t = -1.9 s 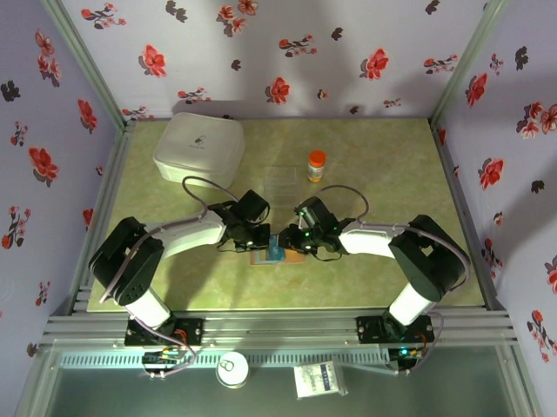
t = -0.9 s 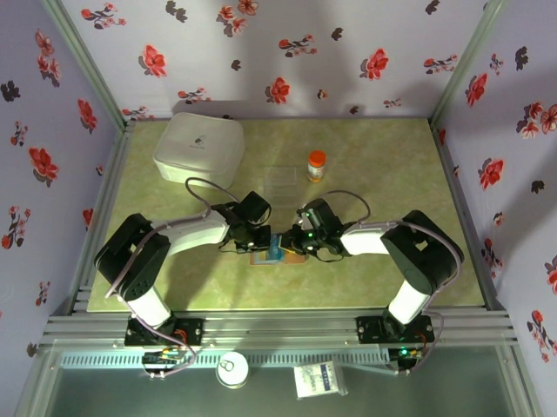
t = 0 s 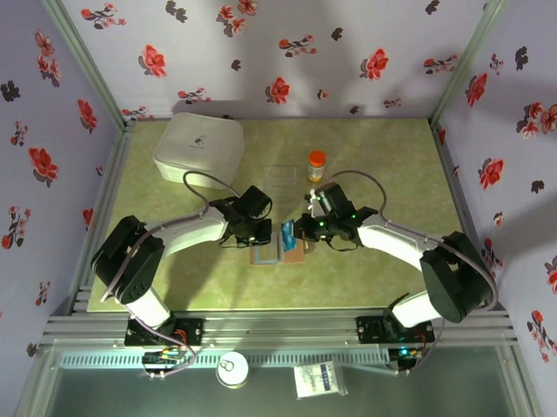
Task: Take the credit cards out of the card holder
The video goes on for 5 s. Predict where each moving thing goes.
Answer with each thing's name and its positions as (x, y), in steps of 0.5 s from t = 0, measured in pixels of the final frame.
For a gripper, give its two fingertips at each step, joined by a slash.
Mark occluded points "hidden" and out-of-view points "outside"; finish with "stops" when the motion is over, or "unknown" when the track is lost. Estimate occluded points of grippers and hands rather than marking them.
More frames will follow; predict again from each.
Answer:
blue credit card: (289, 235) (287, 220) (284, 205) (283, 195) (283, 188) (283, 198) (283, 207) stops
robot's left gripper: (266, 237)/(266, 237) (251, 228)/(251, 228) (235, 231)/(235, 231) (231, 234)/(231, 234) (235, 232)/(235, 232) (235, 231)/(235, 231) (236, 230)/(236, 230) (237, 229)/(237, 229) (243, 226)/(243, 226) (250, 227)/(250, 227) (252, 237)/(252, 237)
robot's right gripper: (295, 224)/(295, 224) (298, 205)/(298, 205) (289, 192)/(289, 192) (285, 182)/(285, 181) (284, 177)/(284, 177) (284, 189)/(284, 189) (282, 198)/(282, 198) (282, 203)/(283, 199) (283, 191)/(287, 185) (281, 198)/(287, 198) (268, 217)/(276, 219)

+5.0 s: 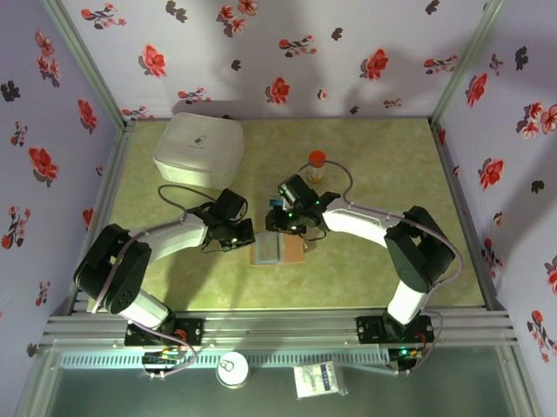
robot's left gripper: (252, 238)/(252, 238) (251, 245)/(251, 245) (250, 245)/(250, 245) (248, 245)/(248, 245) (258, 237)/(262, 235) (262, 243)/(266, 241) (265, 241)/(267, 239) (270, 239)/(274, 236) (279, 236)/(289, 230) (289, 239)/(301, 233) (288, 241)/(300, 234)
robot's right gripper: (268, 217)/(276, 219) (268, 231)/(274, 232) (267, 236)/(275, 238) (272, 238)/(279, 239) (273, 239)/(280, 240) (273, 239)/(280, 241) (274, 239)/(281, 240) (283, 230)/(290, 231) (302, 222)/(310, 225) (311, 225)/(321, 227) (308, 224)/(318, 227)

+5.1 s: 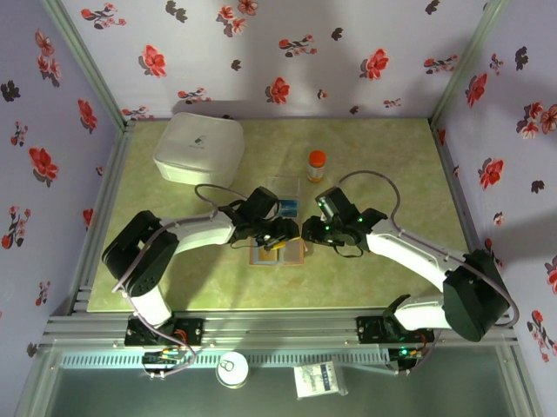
robot's left gripper: (286, 240)/(298, 234) (265, 238)/(277, 231) (255, 238)/(262, 234) (259, 242)/(260, 241) stops
robot's right gripper: (306, 223)/(316, 226) (282, 222)/(292, 224) (275, 227)/(283, 229) (272, 229)/(278, 230) (270, 233)/(275, 235) (270, 237)/(275, 238) stops

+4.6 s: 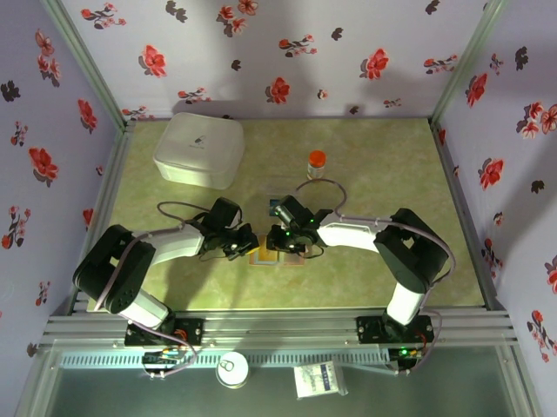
yellow credit card: (268, 248) (269, 248) (271, 248) (272, 248) (272, 248) (272, 248) (275, 246) (281, 244) (288, 238) (292, 228) (292, 217)
robot's right gripper: (269, 237)/(275, 239) (273, 237)/(279, 238) (274, 233)/(281, 235) (279, 237)/(285, 239) (278, 236)/(284, 238) (278, 238)/(281, 239) (280, 234)/(281, 235) (289, 232)/(289, 232) (292, 228)/(292, 228) (295, 213)/(295, 213) (292, 206)/(292, 206)

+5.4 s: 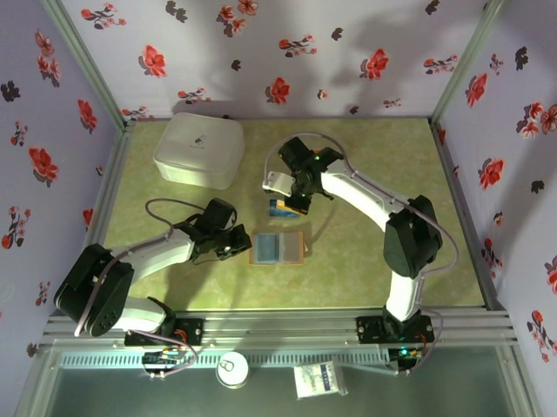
yellow credit card: (292, 208) (286, 192) (281, 188) (282, 192) (284, 197) stops
robot's right gripper: (291, 195)/(291, 195) (286, 179)/(287, 179) (282, 178)/(282, 178) (283, 187)/(283, 187) (282, 191)/(282, 188) (284, 178)/(286, 174) (287, 188)/(289, 187) (280, 206)/(283, 206) (269, 221)/(274, 222) (268, 227)/(276, 230) (267, 232)/(272, 234)

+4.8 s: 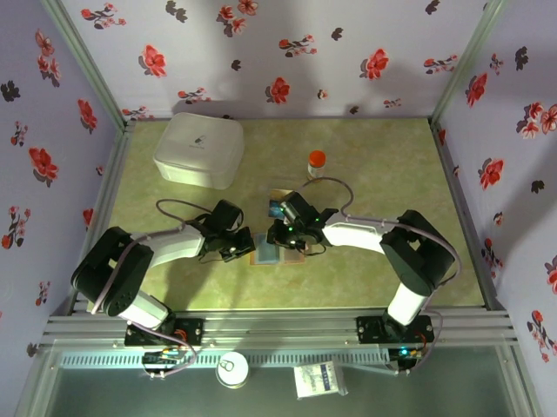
robot's left gripper: (253, 247)/(253, 247) (252, 247)/(252, 247) (251, 247)/(251, 247) (249, 246)/(249, 246) (251, 241)/(252, 240) (258, 241)/(263, 239) (263, 242)/(267, 240) (265, 242)/(269, 241) (277, 241)/(284, 238) (285, 240)/(296, 235) (286, 241)/(298, 236)
robot's right gripper: (269, 231)/(274, 233) (267, 234)/(273, 236) (269, 235)/(275, 237) (271, 236)/(277, 238) (272, 236)/(277, 238) (272, 236)/(277, 238) (272, 236)/(277, 238) (277, 228)/(283, 230) (293, 225)/(299, 227) (303, 221)/(310, 223) (303, 221)/(311, 224)

